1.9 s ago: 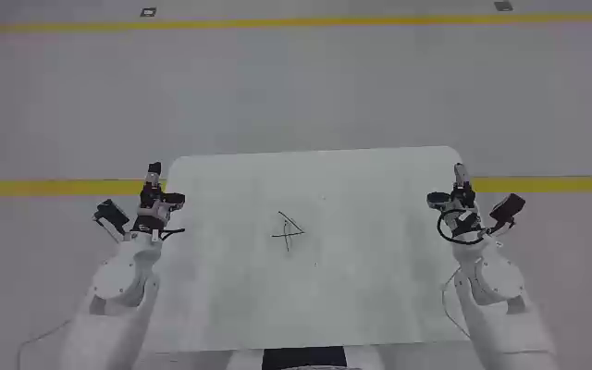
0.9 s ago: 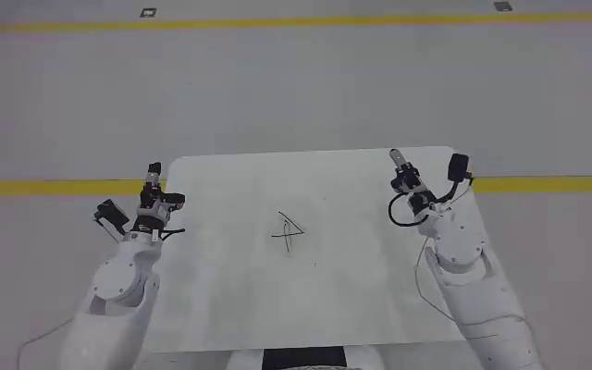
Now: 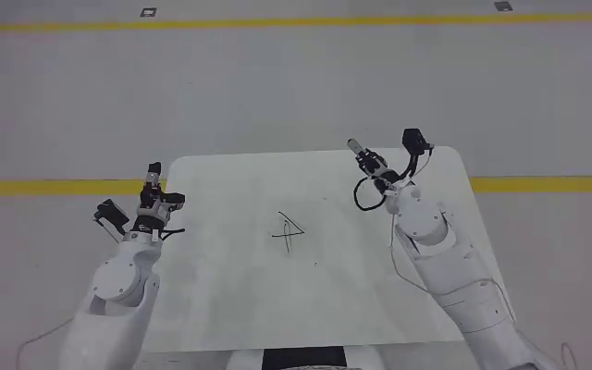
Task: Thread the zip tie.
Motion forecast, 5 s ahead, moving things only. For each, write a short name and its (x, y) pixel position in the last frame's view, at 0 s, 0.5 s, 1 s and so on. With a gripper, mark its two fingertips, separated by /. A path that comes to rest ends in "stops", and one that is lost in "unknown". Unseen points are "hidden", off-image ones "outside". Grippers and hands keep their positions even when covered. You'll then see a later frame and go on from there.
robot's right gripper: (348, 138)/(371, 162) (319, 138)/(352, 153) (319, 138)/(352, 153) (300, 161)/(339, 158) (292, 192)/(331, 175) (288, 218)/(326, 192) (285, 235)/(312, 194) (285, 239)/(307, 194) (280, 256)/(290, 206) (276, 257)/(286, 209) (273, 258)/(286, 211)

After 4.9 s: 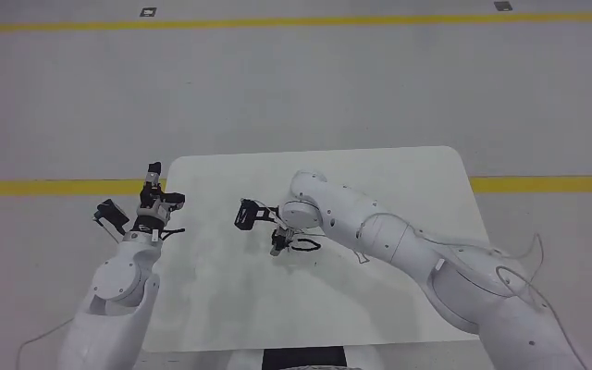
robot's right gripper: (273, 258)/(286, 211) (278, 255)/(287, 209) (282, 236)/(284, 227) (283, 240)/(285, 230) (284, 239)/(285, 235) (284, 238)/(285, 233) (281, 239)/(283, 230) (281, 242)/(283, 233) (281, 243)/(283, 234) (282, 239)/(282, 239) (278, 236)/(278, 235)

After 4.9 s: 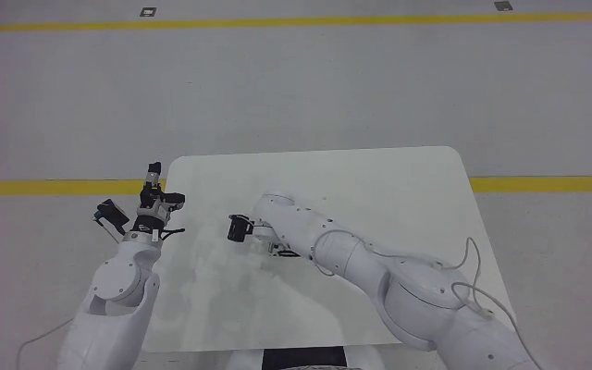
black zip tie: hidden hidden (265, 229) (264, 228) (259, 219) (250, 201) (245, 191) (244, 185) (248, 179) stops
robot's left gripper: (177, 196)/(154, 164) (177, 196)/(154, 164) (177, 196)/(154, 164) (177, 196)/(154, 164) (177, 196)/(155, 163) (183, 195)/(172, 173) (188, 190)/(180, 172) (221, 200)/(192, 180) (232, 204)/(209, 184) (237, 201)/(213, 180) (239, 200)/(217, 180)
robot's right gripper: (278, 237)/(279, 236) (275, 237)/(275, 236) (265, 233)/(265, 233) (262, 225)/(262, 225) (260, 227)/(260, 226) (250, 198)/(251, 198) (242, 187)/(242, 187) (243, 177)/(243, 177) (250, 170)/(250, 170) (251, 173)/(251, 174) (251, 175)/(251, 176)

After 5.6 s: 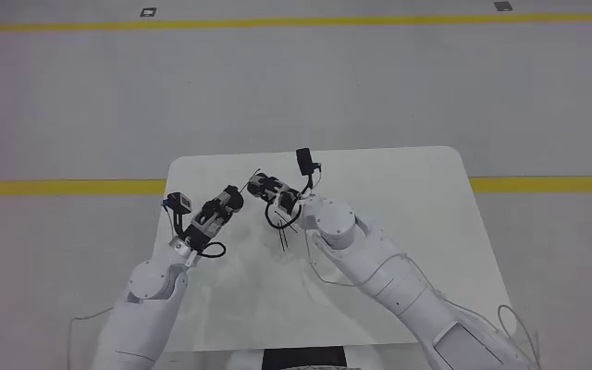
black zip tie: (248, 182) (243, 184) (240, 184) (236, 191) (233, 206) (231, 221) stops
robot's left gripper: (238, 192)/(234, 186) (238, 191)/(234, 186) (236, 189)/(236, 188) (233, 198)/(233, 197) (226, 207)/(226, 207) (221, 226)/(221, 226) stops
robot's right gripper: (249, 177)/(250, 178) (245, 179)/(245, 179) (243, 182)/(243, 182) (253, 165)/(261, 194) (255, 171)/(264, 206) (261, 183)/(264, 226) (260, 184)/(259, 233) (246, 201)/(247, 226) (247, 213)/(247, 215) (248, 215)/(248, 216) (246, 208)/(248, 228)

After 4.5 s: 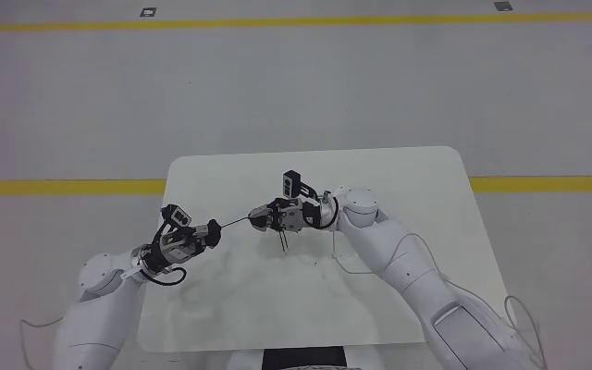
black zip tie: (232, 222) (231, 222) (231, 222) (231, 222) (232, 222) (230, 224) (224, 227) stops
robot's left gripper: (221, 226)/(221, 226) (221, 226)/(221, 226) (221, 226)/(221, 226) (221, 226)/(221, 226) (223, 225)/(222, 225) (232, 241)/(206, 213) (232, 236)/(211, 215) (231, 231)/(216, 215) (230, 227)/(219, 216) (231, 225)/(224, 218) (229, 222)/(228, 221)
robot's right gripper: (248, 215)/(248, 216) (246, 208)/(248, 228) (243, 213)/(244, 225) (243, 215)/(244, 220) (244, 218)/(244, 218) (242, 218)/(242, 218) (234, 223)/(234, 223) stops

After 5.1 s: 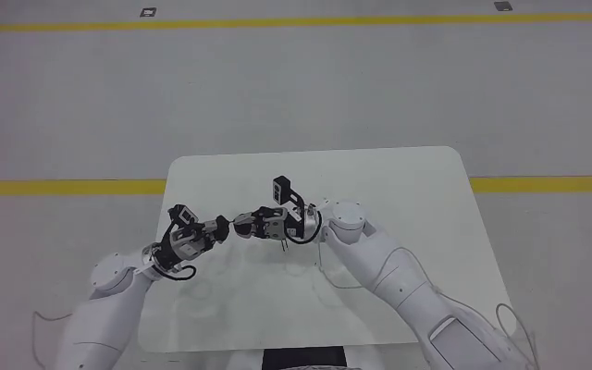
black zip tie: (220, 227) (215, 222) (211, 219) (194, 213) stops
robot's left gripper: (229, 221)/(229, 221) (222, 218)/(222, 218) (218, 216)/(218, 216) (198, 207)/(198, 207) stops
robot's right gripper: (233, 221)/(233, 222) (254, 191)/(256, 222) (260, 185)/(262, 225) (260, 185)/(262, 224) (255, 213)/(294, 221) (247, 231)/(289, 230) (245, 231)/(288, 227) (247, 237)/(290, 229) (253, 237)/(289, 227) (268, 234)/(284, 229) (272, 234)/(281, 231)

